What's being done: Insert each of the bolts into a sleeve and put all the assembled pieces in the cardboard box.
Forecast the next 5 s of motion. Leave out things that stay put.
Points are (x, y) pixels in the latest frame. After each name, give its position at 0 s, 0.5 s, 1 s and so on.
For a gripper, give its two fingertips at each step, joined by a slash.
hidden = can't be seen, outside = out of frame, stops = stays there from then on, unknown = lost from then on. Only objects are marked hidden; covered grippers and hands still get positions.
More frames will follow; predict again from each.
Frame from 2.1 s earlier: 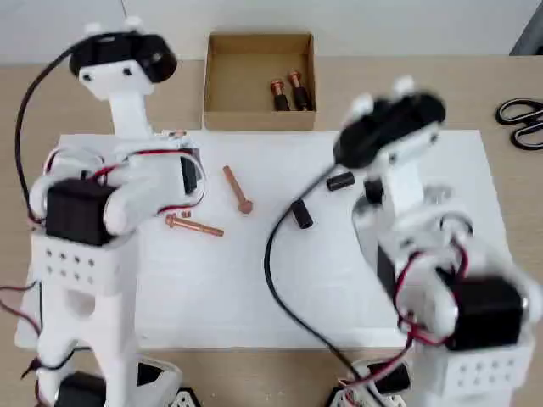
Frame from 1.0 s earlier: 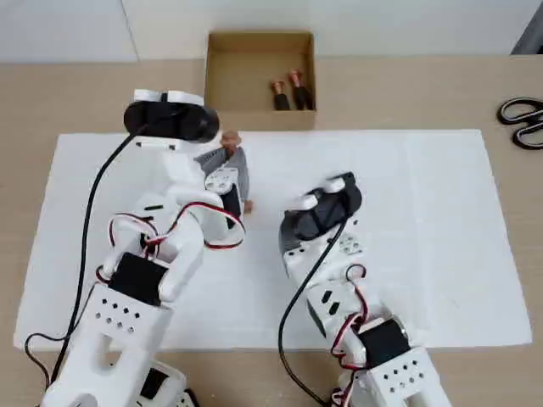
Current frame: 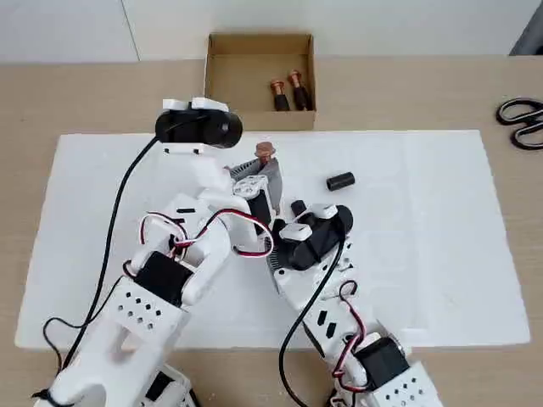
copper bolt: (264, 180) (261, 186) (271, 191) (273, 206) (274, 221) (274, 228) (274, 231) (275, 234) (276, 237) hidden hidden
left gripper: (259, 160)/(273, 159) (256, 168)/(271, 168) (266, 175)/(280, 175) (267, 192)/(282, 193) (268, 210)/(283, 212) (267, 218)/(284, 220) (244, 220)/(269, 222) (206, 218)/(243, 219) (174, 219)/(220, 219) (161, 227)/(207, 230) (148, 236)/(194, 240)
right gripper: (271, 239)/(290, 231) (271, 240)/(289, 232) (272, 240)/(291, 232) (272, 240)/(291, 232) (272, 240)/(291, 232) (271, 241)/(289, 233) (269, 241)/(288, 233) (269, 241)/(287, 234) (269, 228)/(287, 221) (272, 162)/(290, 156) (276, 96)/(292, 91)

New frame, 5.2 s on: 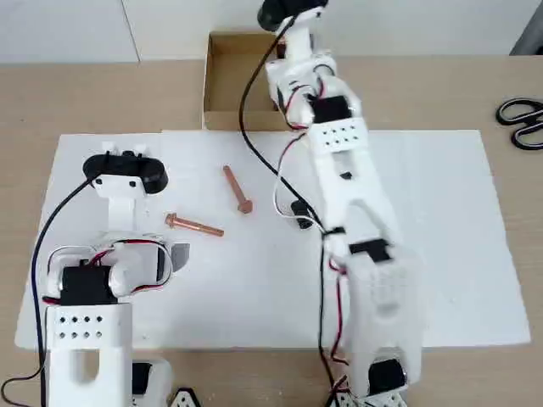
right gripper: (277, 70)/(293, 65) (258, 90)/(275, 85) (258, 86)/(287, 74) (281, 70)/(316, 57) (321, 58)/(353, 49) (335, 145)/(368, 138) (305, 193)/(338, 187) (293, 207)/(325, 199) (286, 216)/(316, 206) (290, 216)/(312, 207) (293, 215)/(309, 209)

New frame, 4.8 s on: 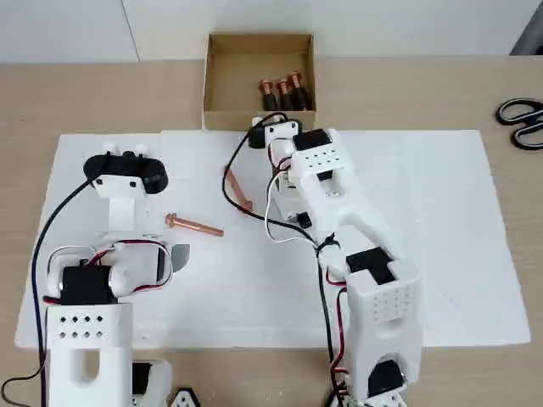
copper bolt: (193, 225) (193, 225) (193, 225) (193, 225) (193, 226) (193, 227) (184, 214) (173, 199) (174, 186) (188, 176) (202, 164)
black sleeve: (301, 214) (311, 207) (336, 190) (338, 190) (338, 191) (338, 193) (339, 191) (340, 189) (339, 186) (338, 183) (336, 182)
left gripper: (143, 239)/(188, 245) (143, 240)/(189, 245) (147, 243)/(191, 243) (155, 246)/(195, 234) (159, 246)/(190, 229) (164, 246)/(185, 223) (162, 224)/(179, 207) (159, 198)/(174, 189) (164, 178)/(177, 173) (179, 165)/(192, 162) (193, 151)/(206, 149)
right gripper: (293, 215)/(309, 209) (302, 209)/(319, 202) (327, 190)/(344, 185) (329, 190)/(346, 185) (329, 191)/(346, 187) (329, 193)/(346, 189) (330, 191)/(347, 187) (331, 189)/(348, 184) (331, 187)/(349, 182) stops

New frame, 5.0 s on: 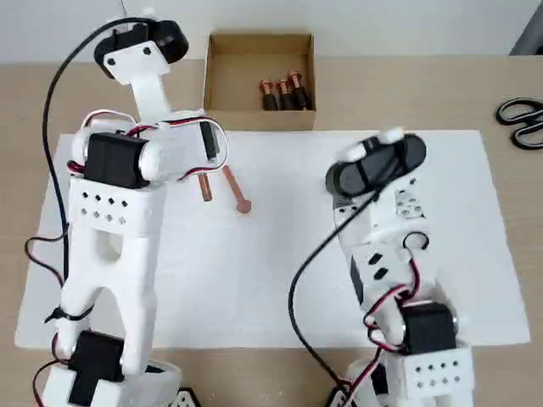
copper bolt: (201, 166) (213, 131) (232, 149) (247, 165) (262, 180) (270, 190) (270, 196) (271, 200) (275, 210) (278, 222) (280, 235)
black sleeve: (336, 181) (331, 199) (315, 212) (305, 220) (296, 228) (291, 231) (288, 236) (286, 237) hidden hidden hidden
left gripper: (193, 153)/(205, 151) (204, 119)/(217, 115) (221, 121)/(237, 119) (238, 141)/(255, 138) (255, 160)/(273, 158) (265, 171)/(282, 170) (264, 178)/(281, 177) (265, 184)/(282, 182) (269, 195)/(286, 194) (271, 210)/(288, 210) (270, 218)/(298, 223)
right gripper: (329, 185)/(348, 178) (320, 200)/(341, 196) (303, 215)/(324, 210) (294, 224)/(315, 218) (285, 232)/(305, 226) (281, 236)/(301, 230) (277, 240)/(297, 233) (276, 241)/(295, 234) stops

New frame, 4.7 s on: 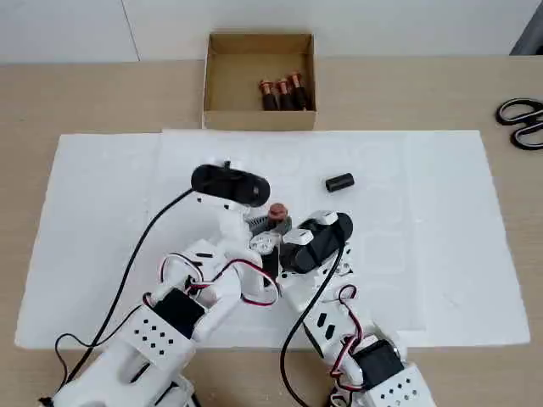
copper bolt: (278, 228) (282, 239) (282, 239) hidden hidden hidden hidden hidden hidden hidden (248, 98)
left gripper: (271, 217)/(288, 218) (269, 218)/(304, 227) (248, 195)/(298, 199) (190, 207)/(239, 199) (170, 217)/(219, 206) stops
right gripper: (273, 242)/(293, 236) (273, 242)/(293, 236) (273, 242)/(293, 236) (293, 233)/(312, 227) (293, 157)/(311, 151) (273, 94)/(290, 87) (255, 66)/(271, 60) (250, 70)/(267, 66) (247, 80)/(265, 75) (244, 89)/(264, 83) (251, 93)/(272, 87)

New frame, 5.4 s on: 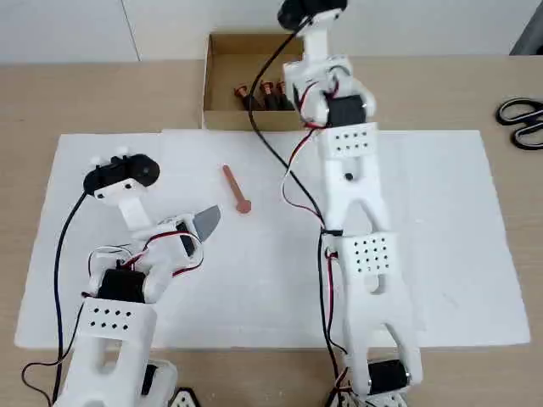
right gripper: (290, 80)/(312, 75) (309, 90)/(333, 85) (319, 126)/(345, 124) (320, 147)/(348, 148) (325, 165)/(349, 180) (328, 169)/(349, 189) (327, 170)/(346, 191) (331, 173)/(344, 189) (334, 175)/(346, 187) (332, 179)/(349, 185) (327, 185)/(346, 185)

